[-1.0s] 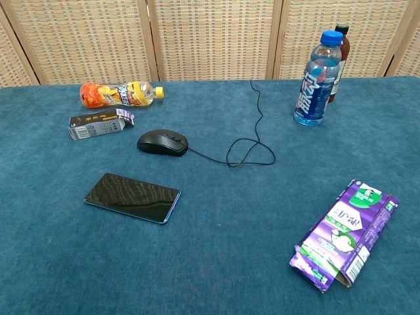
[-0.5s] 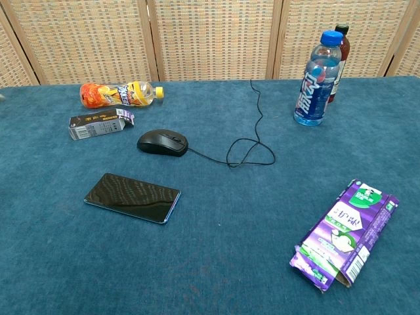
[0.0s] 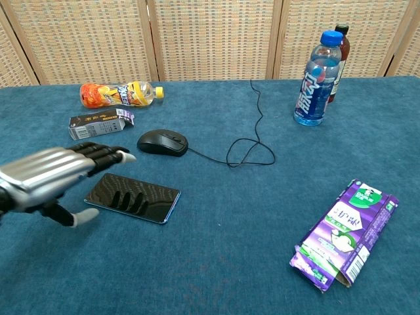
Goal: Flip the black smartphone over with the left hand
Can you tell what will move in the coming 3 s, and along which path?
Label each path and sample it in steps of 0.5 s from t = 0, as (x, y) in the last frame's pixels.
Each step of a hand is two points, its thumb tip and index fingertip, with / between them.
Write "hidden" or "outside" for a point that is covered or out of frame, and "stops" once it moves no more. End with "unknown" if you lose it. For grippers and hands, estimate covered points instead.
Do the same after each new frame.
black smartphone with light blue back: (133, 198) (133, 198) (134, 198) (126, 192) (117, 193) (123, 185) (131, 186)
left robot hand: (97, 212)/(135, 159) (115, 218)/(151, 168) (123, 217)/(152, 179) (112, 190)/(133, 181) (103, 191)/(128, 176) (108, 181)/(145, 122) (62, 150)/(91, 68)

